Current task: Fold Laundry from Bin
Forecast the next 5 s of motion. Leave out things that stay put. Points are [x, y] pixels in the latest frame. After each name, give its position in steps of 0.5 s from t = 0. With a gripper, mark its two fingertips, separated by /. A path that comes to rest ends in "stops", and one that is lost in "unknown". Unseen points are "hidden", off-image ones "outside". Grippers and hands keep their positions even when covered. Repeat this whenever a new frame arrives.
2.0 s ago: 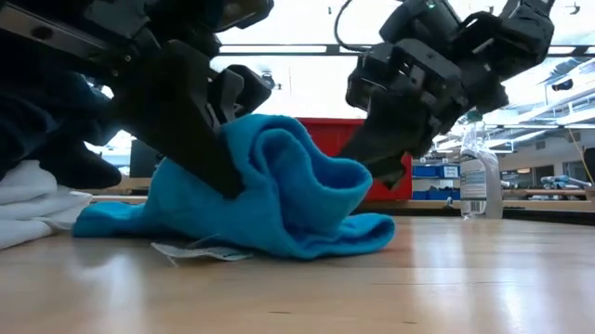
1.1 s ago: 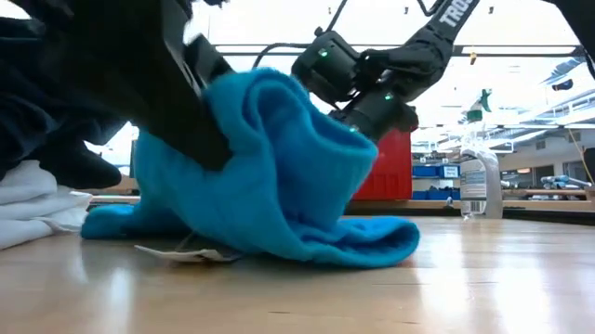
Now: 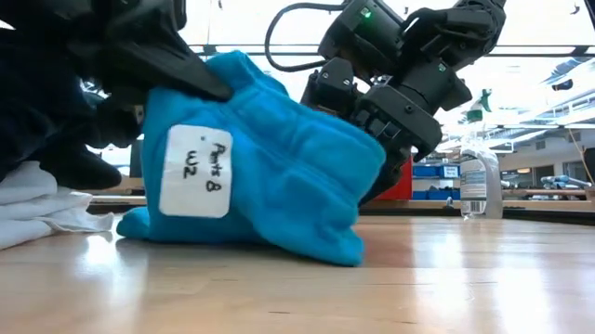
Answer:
turquoise pants with white tag: [253, 169] [249, 186] [254, 183] [265, 177] [291, 178] [327, 209] [349, 227] stops
dark navy folded garment: [45, 107] [45, 118] [45, 124] stops
robot's left gripper: [225, 97]/[226, 95] [221, 175]/[222, 173] [233, 108]/[225, 85] [253, 136]/[246, 122] [300, 80]/outside [283, 131]/[277, 78] [297, 145]/[299, 119] [324, 171]/[326, 157] [319, 211]/[315, 202] [315, 224]/[309, 220] [334, 201]/[333, 200]
robot's right gripper: [324, 252]/[321, 254] [328, 252]/[324, 256] [319, 248]/[318, 252] [289, 229]/[296, 233] [290, 228]/[296, 232] [303, 205]/[306, 210] [385, 175]/[384, 187] [376, 168]/[381, 183] [404, 147]/[410, 167] [403, 147]/[410, 166] [406, 152]/[414, 171]

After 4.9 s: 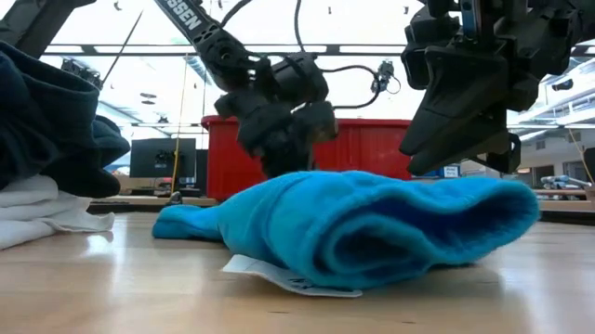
turquoise pants with white tag: [350, 227] [363, 223] [349, 223] [321, 223] [312, 219] [310, 219] [310, 219] [309, 219] [304, 219] [291, 219] [278, 219]
robot's left gripper: [323, 219]/[322, 218] [332, 152]/[332, 152] [267, 161]/[267, 161] [279, 177]/[279, 177] [301, 180]/[301, 180] [332, 187]/[333, 185] [295, 159]/[294, 147] [265, 206]/[264, 200] [258, 222]/[257, 218] [255, 220]/[255, 220] [230, 207]/[230, 207]
robot's right gripper: [405, 151]/[413, 170] [427, 182]/[432, 195] [389, 210]/[388, 217] [407, 244]/[403, 246] [422, 257]/[417, 258] [413, 250]/[410, 252] [411, 245]/[408, 249] [382, 180]/[384, 189] [347, 187]/[355, 198] [362, 239]/[367, 243] [376, 251]/[377, 252]

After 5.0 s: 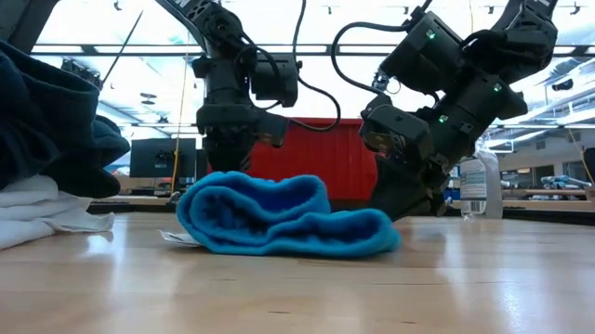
turquoise pants with white tag: [278, 219] [270, 218] [270, 218] [271, 218] [273, 217] [275, 217] [275, 217] [276, 217] [290, 216] [306, 215] [314, 215]
robot's left gripper: [230, 207]/[230, 207] [220, 207]/[219, 206] [244, 182]/[243, 174] [254, 211]/[252, 210] [261, 207]/[260, 204] [266, 206]/[266, 203] [270, 205]/[270, 201] [269, 205]/[271, 202] [267, 205]/[269, 204] [266, 205]/[268, 204] [319, 213]/[321, 214]
robot's right gripper: [376, 251]/[377, 252] [376, 251]/[377, 251] [374, 249]/[375, 250] [373, 242]/[376, 244] [350, 190]/[359, 204] [356, 194]/[345, 185] [337, 216]/[328, 205] [338, 217]/[337, 216] [370, 215]/[370, 215] [387, 188]/[386, 187] [390, 191]/[389, 191]

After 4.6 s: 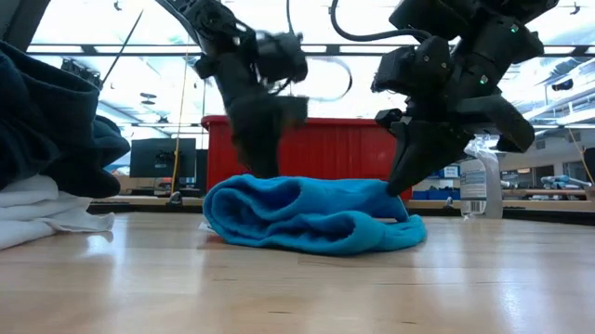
turquoise pants with white tag: [309, 215] [315, 215] [321, 214] [319, 214] [313, 214] [316, 214] [322, 214] [328, 214] [342, 214] [345, 222] [328, 220]
robot's left gripper: [273, 200]/[274, 196] [317, 224]/[320, 226] [310, 232]/[311, 234] [308, 229]/[308, 231] [313, 184]/[315, 180] [273, 154]/[242, 154] [280, 183]/[225, 199] [294, 194]/[235, 217] [319, 170]/[262, 197] [278, 211]/[275, 212] [264, 206]/[257, 207]
robot's right gripper: [390, 192]/[390, 192] [391, 192]/[390, 192] [423, 199]/[423, 199] [440, 215]/[432, 215] [433, 151]/[415, 161] [377, 155]/[374, 166] [353, 169]/[360, 175] [358, 210]/[368, 213] [363, 220]/[374, 225] [361, 216]/[372, 223] [384, 164]/[384, 179]

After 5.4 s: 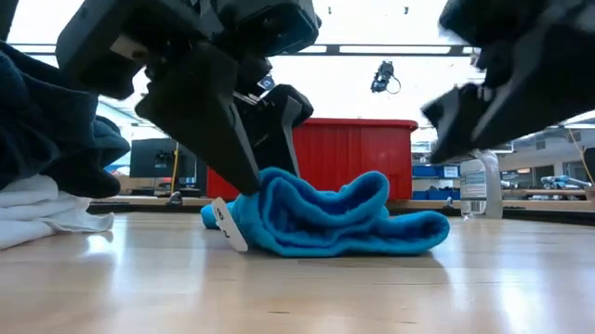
turquoise pants with white tag: [325, 218] [325, 218] [325, 218] [317, 219] [299, 217] [296, 212] [316, 179] [318, 174] [321, 160] [331, 163] [342, 166]
robot's left gripper: [294, 192]/[254, 191] [299, 144]/[264, 120] [279, 206]/[266, 204] [281, 212]/[273, 210] [281, 214]/[274, 211] [282, 211]/[276, 207] [300, 171]/[296, 169] [310, 236]/[301, 239] [302, 239]/[295, 238] [299, 231]/[294, 231] [286, 189]/[287, 187]
robot's right gripper: [472, 153]/[435, 170] [473, 173]/[401, 161] [441, 209]/[368, 168] [449, 245]/[368, 202] [408, 255]/[355, 226] [363, 225]/[358, 223] [371, 144]/[368, 145] [362, 131]/[360, 134] [358, 98]/[358, 101] [382, 121]/[382, 123] [386, 109]/[386, 112]

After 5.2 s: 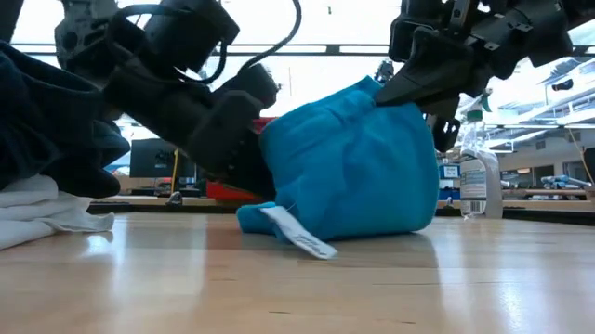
turquoise pants with white tag: [346, 167] [341, 169] [343, 190] [342, 201] [340, 209] [339, 212] [339, 214] [338, 214] [336, 215] [332, 216] [328, 218]
robot's left gripper: [298, 203]/[302, 202] [298, 229]/[300, 229] [296, 228]/[297, 228] [296, 228]/[297, 227] [296, 228]/[297, 227] [296, 229]/[297, 227] [295, 230]/[296, 228] [287, 201]/[287, 196] [257, 116]/[257, 105] [327, 184]/[336, 179] [320, 228]/[327, 231]
robot's right gripper: [376, 107]/[376, 110] [362, 106]/[362, 109] [349, 137]/[350, 139] [343, 189]/[344, 190] [345, 216]/[350, 222] [387, 178]/[399, 195] [338, 144]/[345, 164] [350, 229]/[356, 235] [351, 232]/[356, 236] [345, 226]/[351, 231] [344, 224]/[351, 231]

